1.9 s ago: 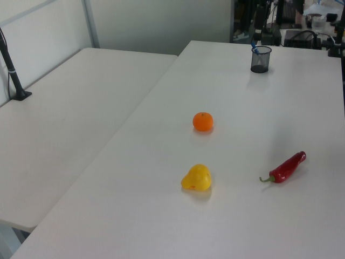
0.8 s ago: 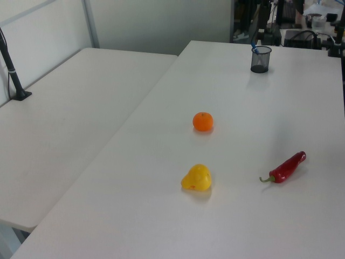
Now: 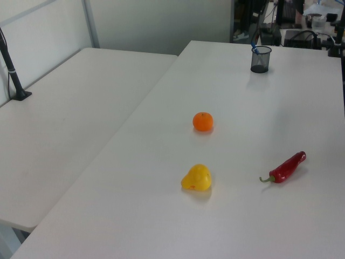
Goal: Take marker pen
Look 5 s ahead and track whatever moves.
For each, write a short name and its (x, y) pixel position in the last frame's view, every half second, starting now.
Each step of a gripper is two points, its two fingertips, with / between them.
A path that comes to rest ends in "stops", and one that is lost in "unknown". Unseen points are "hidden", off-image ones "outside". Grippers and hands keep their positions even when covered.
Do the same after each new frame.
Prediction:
blue and white marker pen: (259, 56) (259, 56) (259, 56) (259, 56) (259, 56) (259, 56) (259, 56) (259, 56) (259, 55) (258, 47) (258, 29)
gripper: (259, 15)/(253, 23) (258, 9)/(251, 16) (256, 13)/(247, 20) (255, 19)/(245, 26) (251, 30)/(240, 37) (254, 36)/(244, 42) (256, 38)/(246, 46) (255, 41)/(247, 47) (253, 43)/(250, 45) (252, 33)/(249, 35) (253, 11)/(250, 13)

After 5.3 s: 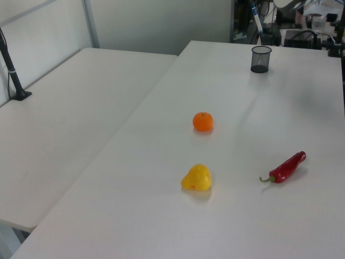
blue and white marker pen: (257, 20) (244, 32) (240, 59) (233, 87) (226, 117) (218, 138) (213, 145) (211, 147) stops
gripper: (252, 2)/(249, 3) (236, 16)/(234, 18) (227, 46)/(225, 48) (216, 74)/(215, 75) (211, 107)/(210, 108) (199, 129)/(198, 130) (193, 138)/(192, 140) (193, 139)/(192, 143) (195, 131)/(192, 144) (192, 117)/(188, 129) (219, 67)/(211, 78)

